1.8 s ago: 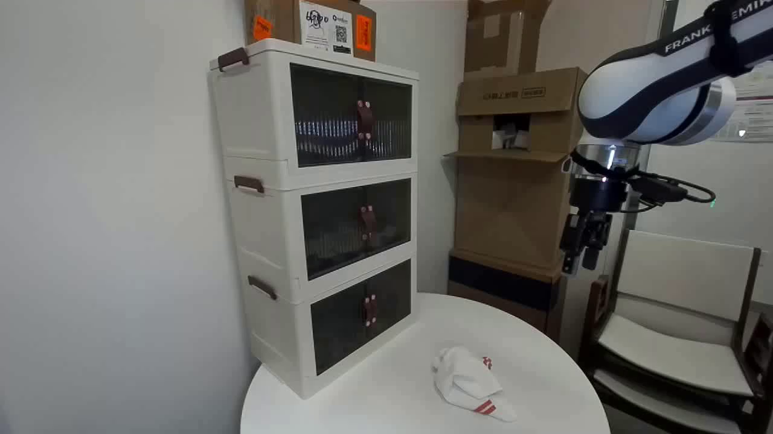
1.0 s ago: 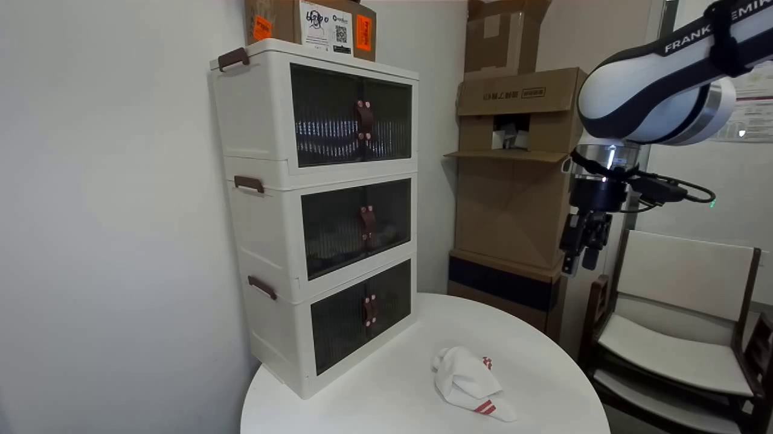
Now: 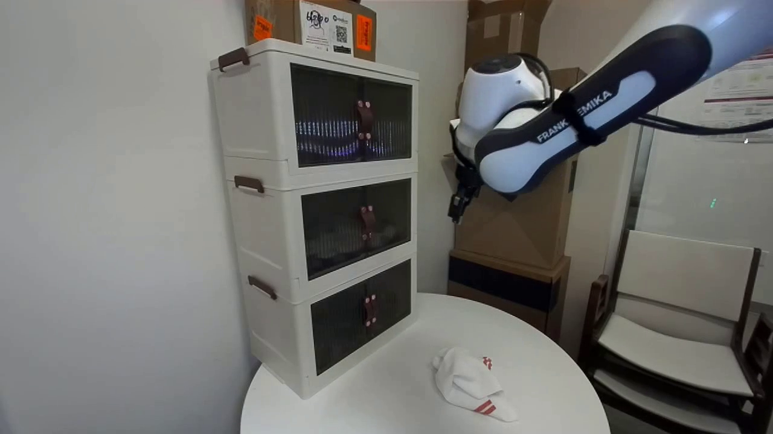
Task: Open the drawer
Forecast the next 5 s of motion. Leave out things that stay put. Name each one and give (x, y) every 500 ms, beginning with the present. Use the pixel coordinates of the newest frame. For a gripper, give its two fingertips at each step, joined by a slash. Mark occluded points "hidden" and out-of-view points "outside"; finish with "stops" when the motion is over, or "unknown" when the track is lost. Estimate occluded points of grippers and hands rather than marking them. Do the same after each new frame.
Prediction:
gripper: (473, 195)/(456, 220) (444, 175)/(427, 203) (446, 186)/(422, 212) (446, 177)/(423, 204) (432, 167)/(406, 192) (424, 205)/(397, 224) (405, 209)/(376, 224) (393, 214)/(364, 226) (384, 213)/(364, 220) (368, 219)/(365, 220) (367, 222)/(366, 222)

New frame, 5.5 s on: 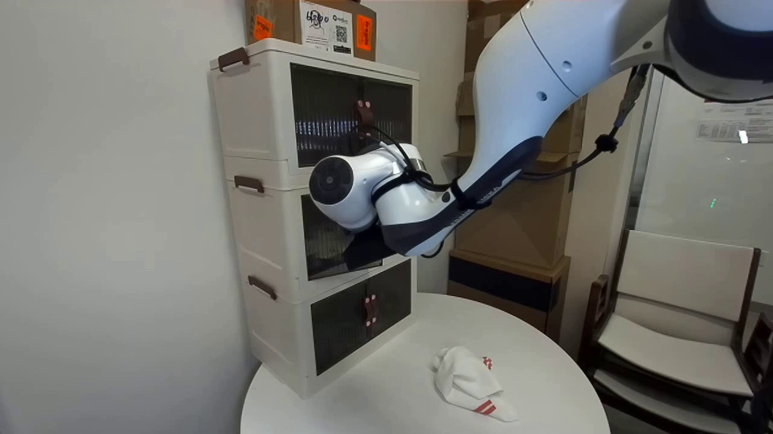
gripper: (376, 227)/(375, 227) (376, 220)/(355, 227) (378, 217)/(342, 233) (380, 191)/(347, 208) (403, 152)/(376, 173) (401, 164)/(375, 184) (412, 188)/(389, 207) (414, 174)/(397, 195) (416, 173)/(401, 194) (399, 183)/(386, 203) (377, 190)/(365, 210)

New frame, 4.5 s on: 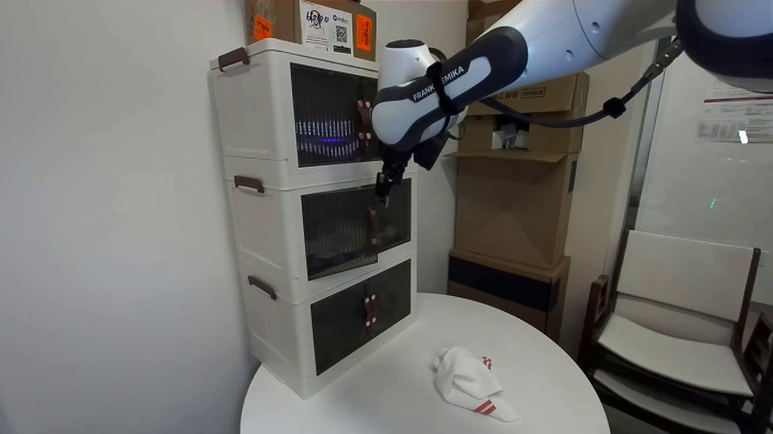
tinted cabinet door with brown handle: (341, 231) (340, 231) (338, 230) (341, 233) (335, 239) (326, 247) stops
gripper: (397, 184)/(384, 204) (376, 190)/(364, 210) (371, 189)/(361, 209) (376, 191)/(366, 209) (335, 214)/(322, 229) (321, 220)/(304, 236) (324, 212)/(302, 228) (334, 166)/(306, 173) (371, 131)/(343, 133) (411, 168)/(384, 174) (414, 212)/(384, 222)

